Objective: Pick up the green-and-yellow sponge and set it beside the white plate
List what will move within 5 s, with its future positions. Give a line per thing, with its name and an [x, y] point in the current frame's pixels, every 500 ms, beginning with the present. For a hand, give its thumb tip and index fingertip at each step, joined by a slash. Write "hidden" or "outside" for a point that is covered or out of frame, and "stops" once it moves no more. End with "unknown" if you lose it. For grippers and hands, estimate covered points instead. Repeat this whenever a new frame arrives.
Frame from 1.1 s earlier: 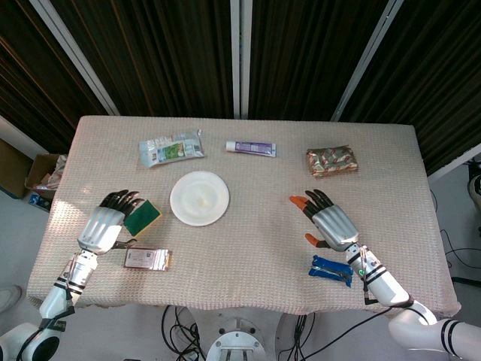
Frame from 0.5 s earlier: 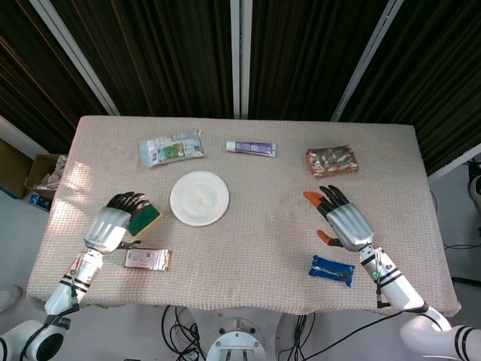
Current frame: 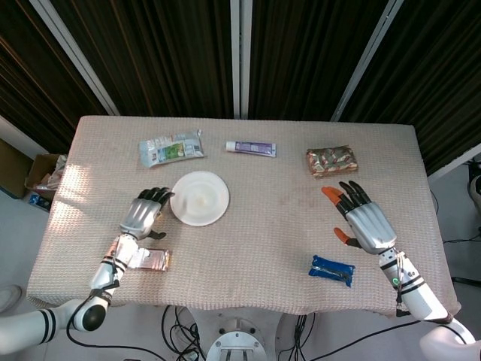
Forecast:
green-and-yellow sponge: [142, 218] [141, 218] [141, 217] [142, 216] [143, 213] [172, 200] [190, 199] [195, 202] [195, 199] [192, 199] [186, 199]
left robot hand: [165, 235]/[174, 194] [149, 230]/[149, 189] [141, 230]/[137, 195] [142, 228]/[138, 200] [142, 222]/[140, 203] [167, 210]/[173, 190] [188, 207]/[198, 186] [195, 210]/[205, 190] [197, 208]/[206, 186] [195, 208]/[204, 187] [189, 208]/[198, 187]
right robot hand: [334, 229]/[322, 189] [337, 231]/[324, 190] [339, 232]/[327, 191] [341, 233]/[329, 192] [344, 233]/[333, 192] [349, 233]/[339, 191] [350, 234]/[341, 192] [350, 234]/[342, 192] [352, 234]/[345, 192] stops

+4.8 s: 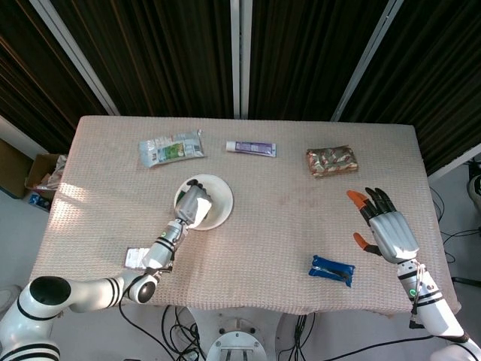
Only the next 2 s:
green-and-yellow sponge: [191, 200] [177, 198] [165, 193] stops
left robot hand: [196, 209]/[206, 191] [177, 205]/[186, 182] [160, 207]/[164, 169] [107, 205]/[95, 156] [52, 243]/[32, 194]
right robot hand: [355, 234]/[347, 192] [356, 235]/[349, 192] [356, 235]/[349, 193] [371, 235]/[367, 192] [398, 241]/[404, 196]

